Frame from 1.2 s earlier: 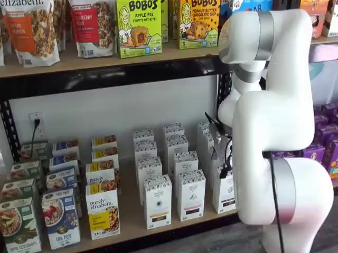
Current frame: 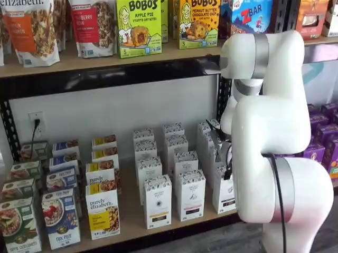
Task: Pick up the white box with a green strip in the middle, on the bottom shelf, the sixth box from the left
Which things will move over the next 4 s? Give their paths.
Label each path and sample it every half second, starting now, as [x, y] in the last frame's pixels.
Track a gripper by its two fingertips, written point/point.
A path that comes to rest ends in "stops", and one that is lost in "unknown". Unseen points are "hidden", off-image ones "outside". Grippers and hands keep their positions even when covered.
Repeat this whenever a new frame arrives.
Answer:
white box with green strip: [227, 189] [227, 189] [227, 189] [227, 189] [227, 189] [228, 190] [229, 191] [229, 198] [226, 204]
gripper: [226, 178]/[218, 162] [227, 181]/[219, 165] [229, 183]/[221, 168] [228, 181]/[221, 169] [228, 180]/[222, 169] [229, 180]/[224, 172] [230, 181]/[225, 172] [231, 189]/[226, 180] [230, 193]/[224, 183]

